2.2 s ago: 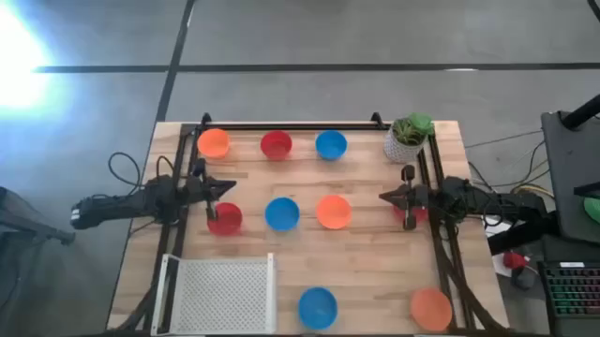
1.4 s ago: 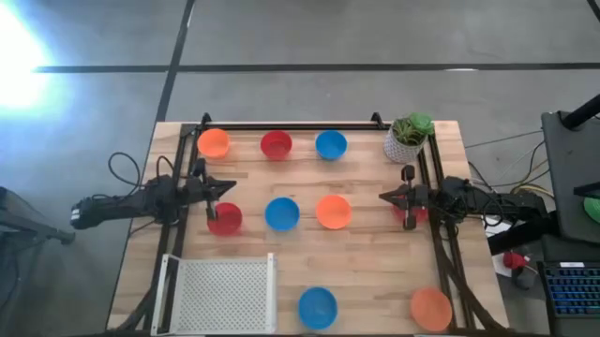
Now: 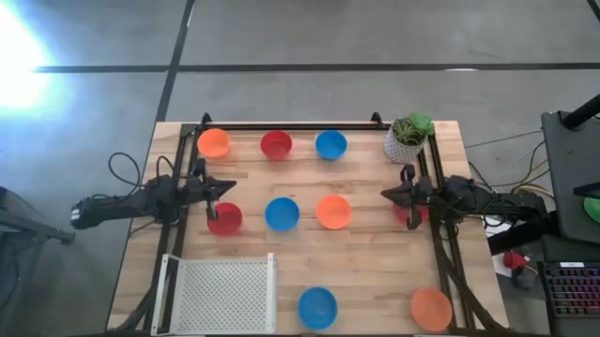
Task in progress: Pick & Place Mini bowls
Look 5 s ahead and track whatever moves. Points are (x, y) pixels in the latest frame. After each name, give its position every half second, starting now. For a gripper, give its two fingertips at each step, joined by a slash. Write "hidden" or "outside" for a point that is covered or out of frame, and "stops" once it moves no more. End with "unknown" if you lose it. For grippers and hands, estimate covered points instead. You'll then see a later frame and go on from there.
robot's left gripper: (238, 185)/(238, 185) (238, 185)/(238, 185) (238, 185)/(238, 185) (238, 185)/(238, 185) (237, 183)/(237, 183) (234, 183)/(234, 183) (232, 182)/(232, 182) (233, 181)/(233, 181) (233, 187)/(234, 191) (233, 197)/(233, 202) (232, 202)/(232, 206)
robot's right gripper: (382, 193)/(382, 193) (389, 187)/(389, 187) (391, 185)/(391, 185) stops

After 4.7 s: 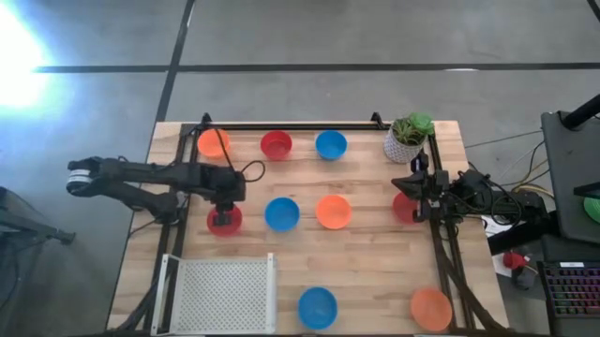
red bowl: (224, 219) (224, 220) (226, 222) (225, 229) (221, 243) (217, 257) (212, 274) (207, 290) (201, 305) (197, 311) (197, 312)
robot's left gripper: (233, 200)/(233, 204) (232, 203)/(231, 207) (231, 205)/(230, 208) (229, 206)/(229, 206) (228, 209)/(228, 209) (219, 237)/(219, 237) (213, 253)/(213, 253) (211, 271)/(211, 271) (205, 284)/(205, 284) (199, 290)/(199, 290) (199, 289)/(199, 289)
robot's right gripper: (392, 181)/(392, 181) (392, 181)/(392, 181) (392, 181)/(392, 181) (392, 181)/(392, 181) (392, 181)/(392, 181) (392, 181)/(392, 181) (390, 202)/(390, 202) (390, 206)/(390, 206) (390, 206)/(390, 206) (391, 211)/(391, 211) (391, 211)/(391, 211)

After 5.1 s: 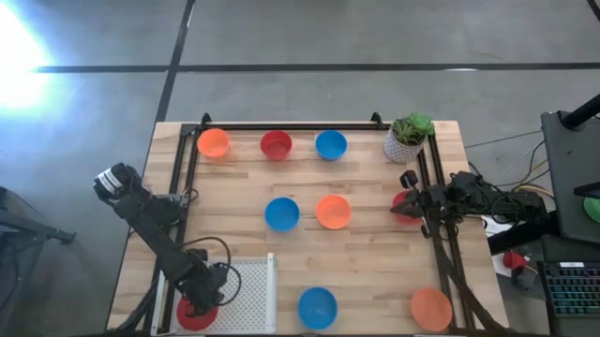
robot's left gripper: (199, 289)/(199, 289) (196, 287)/(196, 291) (197, 286)/(197, 291) (219, 282)/(219, 286) (217, 292)/(217, 297) (211, 297)/(211, 301) (219, 291)/(218, 296) (236, 256)/(237, 261) (238, 203)/(241, 206) (222, 162)/(225, 164) (211, 145)/(215, 147)
robot's right gripper: (391, 211)/(391, 211) (391, 211)/(391, 211) (391, 211)/(391, 211) (391, 211)/(391, 210) (391, 211)/(391, 211) (391, 211)/(391, 211) (391, 211)/(391, 211) (392, 206)/(392, 206) (388, 187)/(388, 187) (391, 182)/(391, 182) (391, 182)/(391, 182)

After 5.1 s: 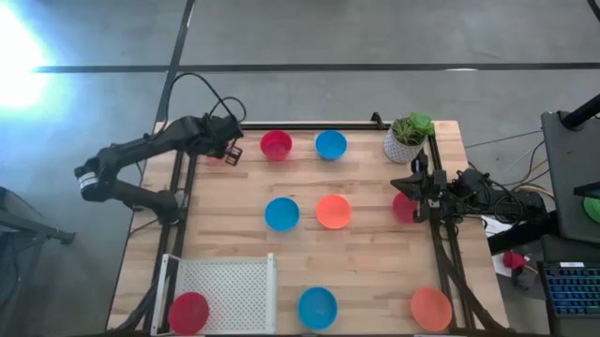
orange bowl: (214, 143) (214, 143) (214, 144) (216, 145) (214, 147) (209, 149) hidden hidden (223, 235) (228, 264) (236, 283)
robot's left gripper: (214, 144)/(218, 146) (219, 140)/(222, 142) (224, 145)/(228, 146) (224, 149)/(227, 151) (226, 152)/(226, 152) (218, 154)/(218, 154) (217, 174)/(217, 174) (224, 211)/(224, 211) (229, 257)/(229, 257) (229, 283)/(229, 283) (238, 302)/(238, 302)

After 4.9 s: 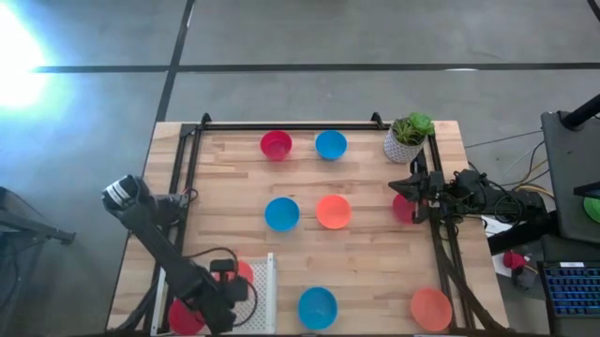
orange bowl: (234, 279) (241, 298) (243, 306) (242, 306) stops
robot's left gripper: (236, 299)/(236, 299) (241, 319)/(241, 319) (239, 329)/(239, 329) (240, 328)/(239, 331) (238, 325)/(237, 330) (233, 308)/(233, 313) (236, 269)/(237, 273) (238, 280)/(238, 285) (240, 280)/(240, 284) (247, 246)/(249, 251) (239, 218)/(241, 222)
robot's right gripper: (389, 184)/(389, 184) (389, 184)/(389, 184) (389, 184)/(389, 184) (389, 185)/(389, 185) (388, 185)/(388, 185) (388, 185)/(388, 185) (388, 185)/(388, 185) (388, 185)/(388, 185) (388, 185)/(388, 185) (390, 183)/(390, 183) (390, 170)/(390, 170)

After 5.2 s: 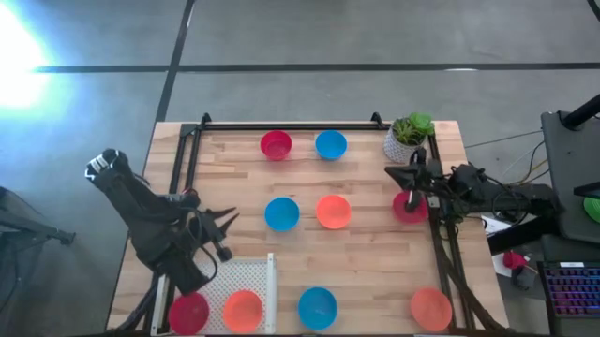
blue bowl: (282, 214) (282, 214) (282, 214) (282, 214) (282, 214) (282, 214) (282, 215) (282, 215) (281, 215) (273, 217) (265, 219)
robot's left gripper: (236, 208)/(239, 212) (232, 183)/(235, 186) (241, 182)/(244, 184) (256, 189)/(259, 192) (263, 198)/(266, 200) (265, 204)/(268, 206) (266, 205)/(269, 208) (264, 205)/(267, 207) (265, 208)/(268, 210) (267, 209)/(267, 209) (254, 205)/(254, 205)
robot's right gripper: (385, 169)/(385, 169) (364, 171)/(364, 171) (352, 177)/(352, 177) stops

